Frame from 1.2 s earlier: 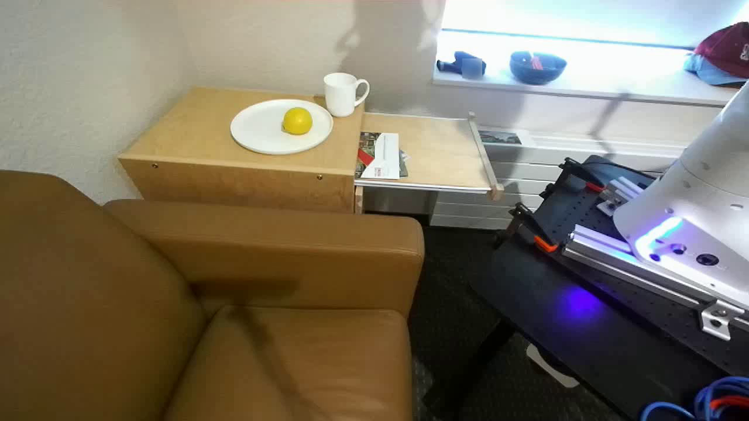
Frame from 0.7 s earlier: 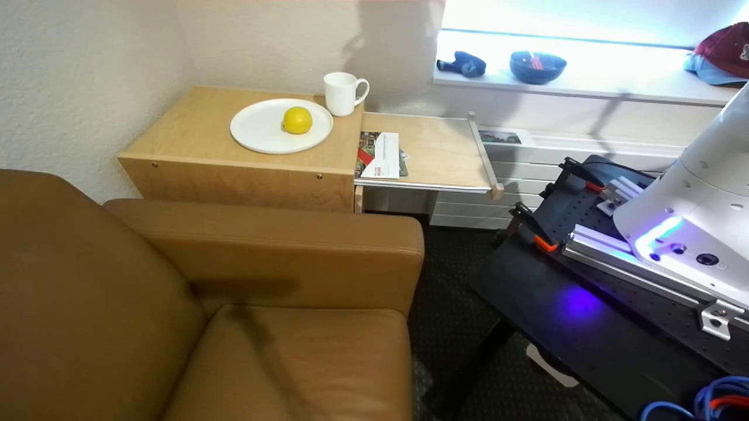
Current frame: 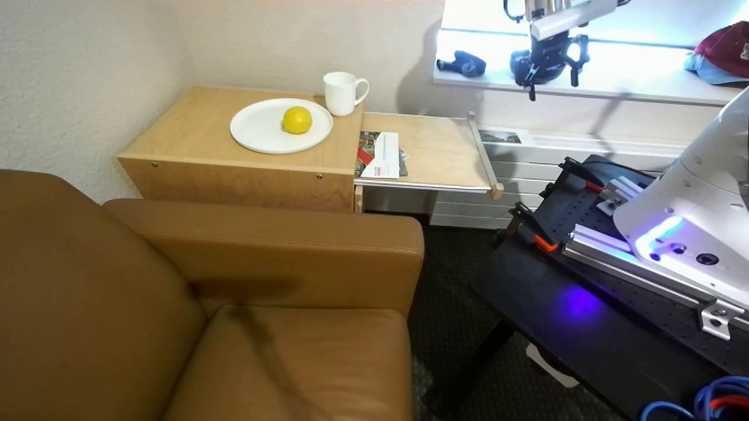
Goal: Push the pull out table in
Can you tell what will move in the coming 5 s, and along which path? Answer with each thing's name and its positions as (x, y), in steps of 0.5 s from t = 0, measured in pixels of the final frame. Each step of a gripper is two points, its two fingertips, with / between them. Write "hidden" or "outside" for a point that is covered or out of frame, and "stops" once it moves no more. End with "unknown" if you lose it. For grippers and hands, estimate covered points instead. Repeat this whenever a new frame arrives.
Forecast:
wooden pull-out table: (423, 152) (423, 152) (423, 152) (422, 152) (418, 152) (399, 151) (381, 150) (366, 149) (359, 149) stops
black robot gripper: (532, 99)/(576, 85) (532, 115)/(575, 102) (516, 143)/(553, 133) (503, 151)/(533, 150) (483, 152)/(508, 155) (467, 152)/(491, 156) (450, 151)/(474, 157) (436, 146)/(461, 153) (430, 138)/(460, 144) (435, 142)/(465, 147) (428, 149)/(455, 157)

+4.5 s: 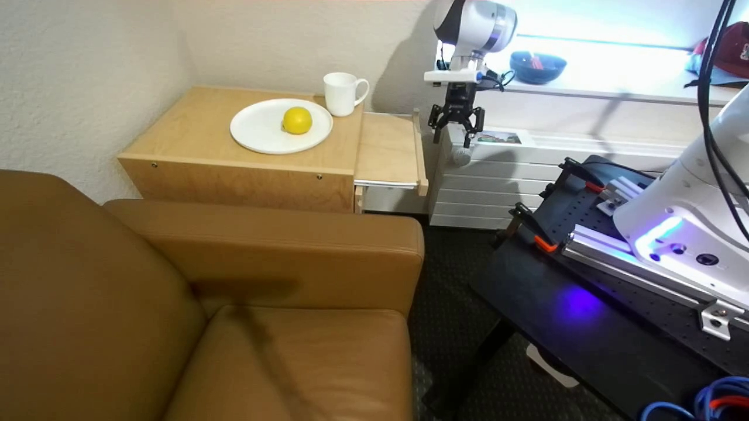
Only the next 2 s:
wooden pull-out table: (359, 149) (356, 149) (349, 148) (327, 147) (305, 146)
black robot gripper: (435, 143)/(466, 147) (427, 150)/(455, 157) (417, 156)/(442, 167) (397, 162)/(425, 171) (396, 164)/(424, 172)

